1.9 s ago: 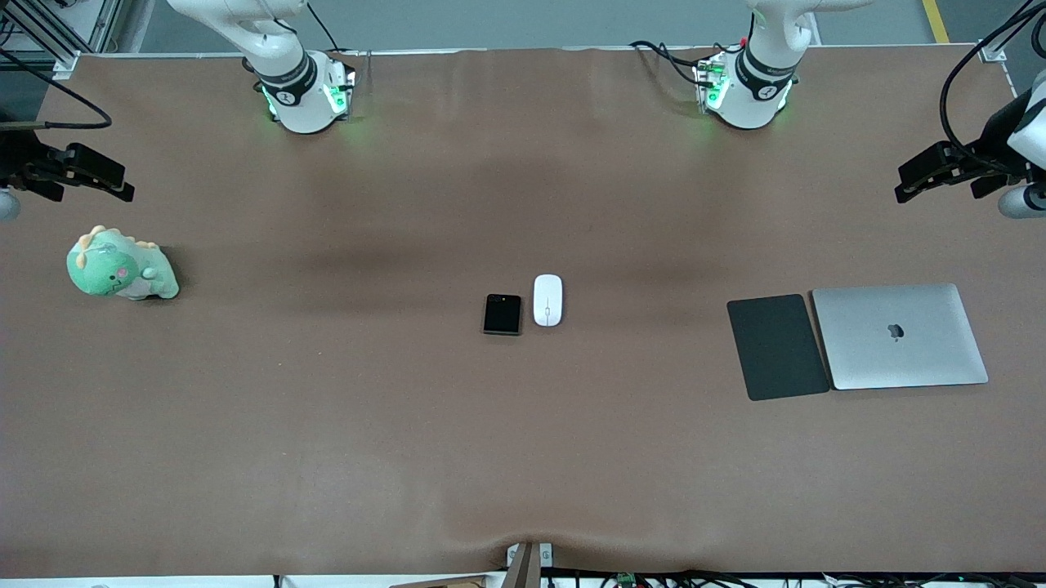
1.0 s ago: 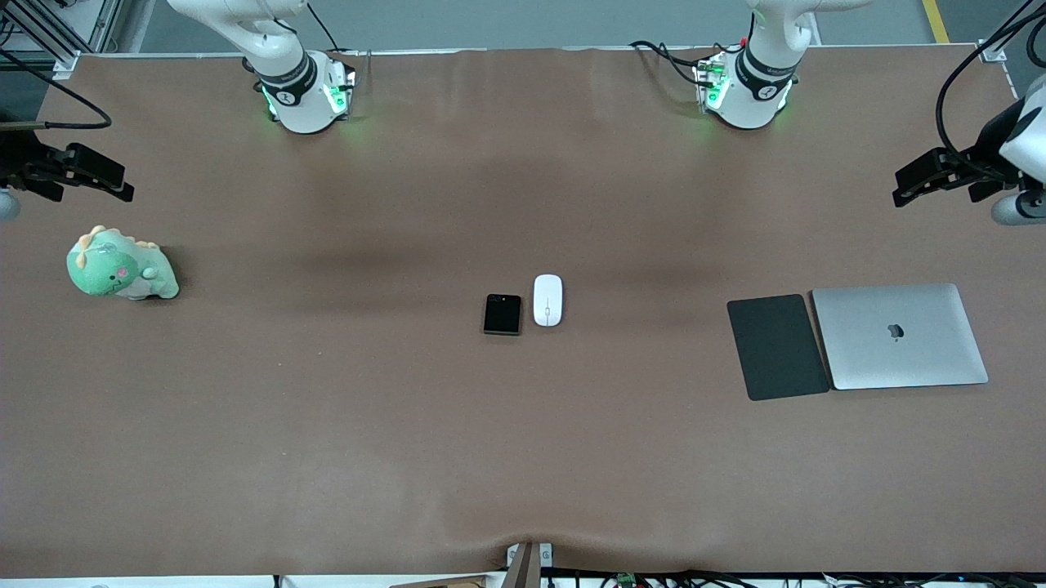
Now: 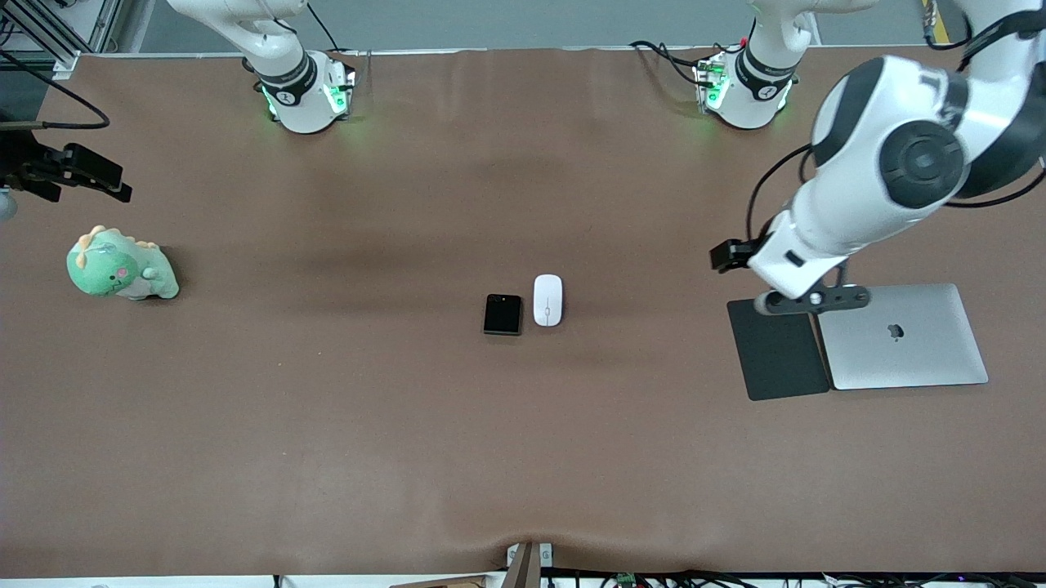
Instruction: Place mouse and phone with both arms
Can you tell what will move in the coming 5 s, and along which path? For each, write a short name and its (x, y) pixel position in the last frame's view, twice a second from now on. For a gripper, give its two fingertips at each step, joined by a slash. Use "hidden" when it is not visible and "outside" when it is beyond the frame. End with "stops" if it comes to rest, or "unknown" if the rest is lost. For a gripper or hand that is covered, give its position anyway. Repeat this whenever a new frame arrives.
robot's left gripper: (724, 268)/(782, 264) (651, 283)/(703, 281) (580, 294)/(627, 291) (551, 294)/(594, 293) (537, 295)/(579, 294) (527, 294)/(568, 294) (527, 293)/(568, 293) (525, 297)/(564, 297) (529, 302)/(566, 302) stops
robot's right gripper: (63, 196)/(128, 196) (64, 197)/(129, 197) (68, 197)/(133, 197) (106, 216)/(170, 212) (236, 283)/(292, 270) (280, 295)/(332, 281) (321, 318)/(367, 306) (338, 317)/(384, 310) (398, 332)/(443, 327) (399, 337)/(442, 334) (421, 329)/(464, 327)

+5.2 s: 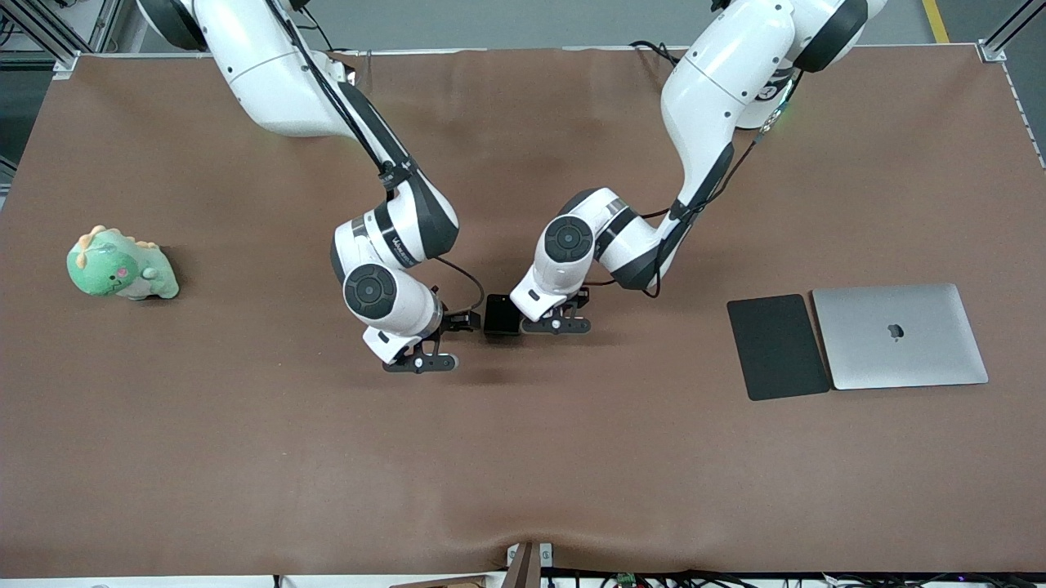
white computer mouse: hidden hidden hidden (667, 340) (749, 346) (793, 342) (795, 351) (789, 354) stops
small black phone: (503, 314) (503, 314) (503, 314) (503, 314) (503, 314) (503, 314) (498, 321) (437, 327) (335, 312) (228, 324) (209, 320)
robot's left gripper: (534, 308)/(560, 309) (540, 312)/(567, 312) (578, 323)/(609, 320) (657, 351)/(689, 347) (736, 356)/(767, 354) (783, 348)/(813, 345) (784, 358)/(812, 354) (775, 362)/(803, 358) (771, 361)/(799, 358) (768, 360)/(797, 356) (766, 365)/(808, 361)
robot's right gripper: (426, 328)/(469, 326) (435, 327)/(478, 327) (444, 322)/(486, 325) (469, 321)/(510, 322) (476, 321)/(518, 322) (483, 320)/(524, 321) (483, 325)/(517, 327) (419, 335)/(455, 339) (313, 320)/(350, 320) (208, 339)/(242, 334) (194, 328)/(226, 326)

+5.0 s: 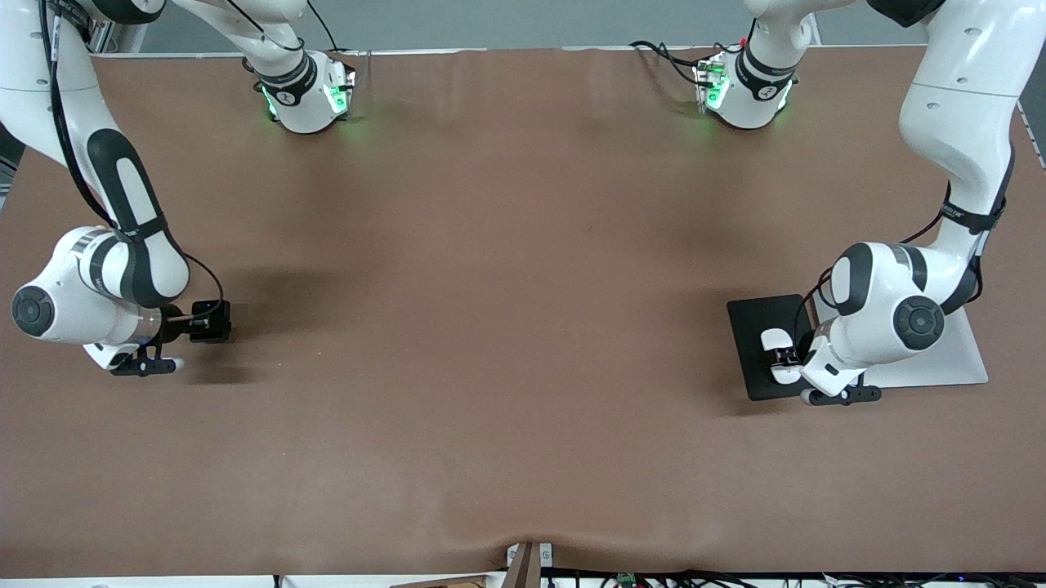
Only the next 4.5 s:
robot's left gripper: (766, 365)/(808, 361) (822, 362)/(875, 357) (880, 315)/(944, 307) (892, 242)/(962, 236) (894, 196)/(965, 189) stops
robot's right gripper: (194, 328)/(226, 326) (188, 316)/(218, 315) (186, 314)/(216, 313) (182, 320)/(219, 318) (169, 310)/(215, 305) (98, 264)/(157, 258) (57, 243)/(123, 237) (36, 201)/(104, 198) (37, 184)/(104, 184) (38, 184)/(105, 184)

